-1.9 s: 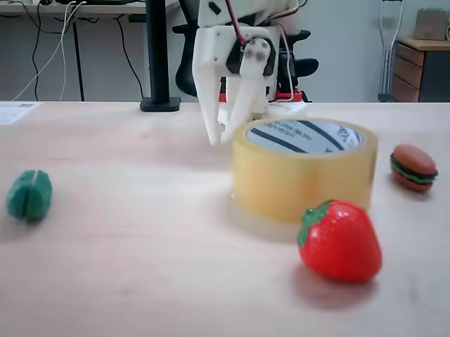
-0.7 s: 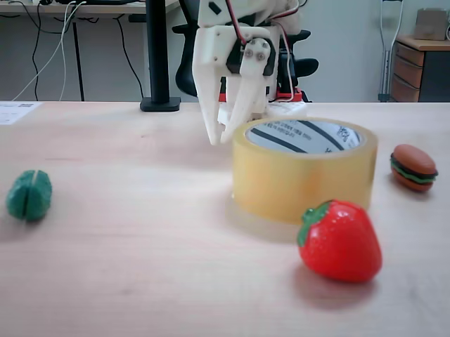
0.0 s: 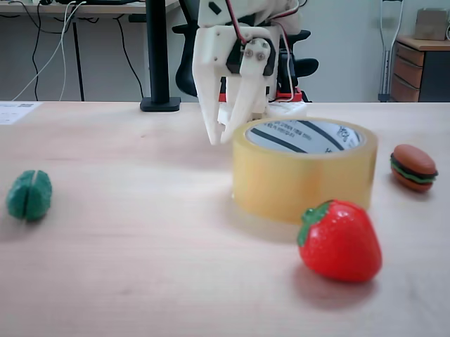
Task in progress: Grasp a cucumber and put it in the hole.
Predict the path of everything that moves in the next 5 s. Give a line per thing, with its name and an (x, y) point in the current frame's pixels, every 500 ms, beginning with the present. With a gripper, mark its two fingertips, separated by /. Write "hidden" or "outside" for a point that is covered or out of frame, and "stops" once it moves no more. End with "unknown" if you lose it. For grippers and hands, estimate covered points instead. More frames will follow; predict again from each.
green toy cucumber: (30, 195) (30, 195) (30, 195) (30, 195) (30, 195) (30, 195) (30, 195) (30, 195) (30, 195) (40, 194) (47, 192)
white robot gripper: (214, 145)/(224, 142) (213, 144)/(222, 141) (207, 139)/(217, 138) (178, 108)/(196, 109) (130, 55)/(173, 66) (60, 87)/(155, 96) (0, 144)/(140, 142) (0, 182)/(118, 181) (2, 197)/(95, 198) (21, 194)/(79, 196) (33, 188)/(75, 189)

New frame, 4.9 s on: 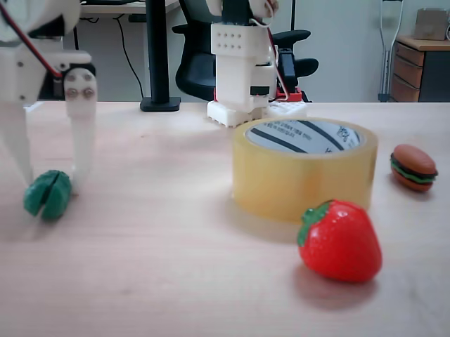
green toy cucumber: (49, 194) (41, 185) (50, 199) (56, 209) (56, 209) (56, 209) (77, 202) (87, 169) (181, 85) (276, 1) (279, 53)
white robot gripper: (34, 192)/(76, 193) (31, 172)/(71, 175) (33, 151)/(98, 156) (32, 141)/(117, 146) (17, 181)/(105, 176) (1, 221)/(92, 206) (53, 223)/(99, 202) (63, 190)/(107, 174) (159, 101)/(200, 91) (255, 13)/(294, 8) (263, 34)/(315, 31)

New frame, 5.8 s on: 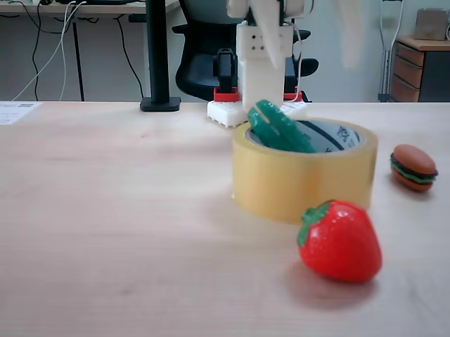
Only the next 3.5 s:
green toy cucumber: (285, 136) (285, 146) hidden hidden hidden hidden hidden hidden
white robot gripper: (277, 68)/(349, 68) (268, 67)/(371, 60) (245, 52)/(332, 45) (240, 71)/(304, 69) (243, 90)/(287, 90) (243, 106)/(275, 107) (243, 123)/(261, 121) (244, 133)/(263, 130)

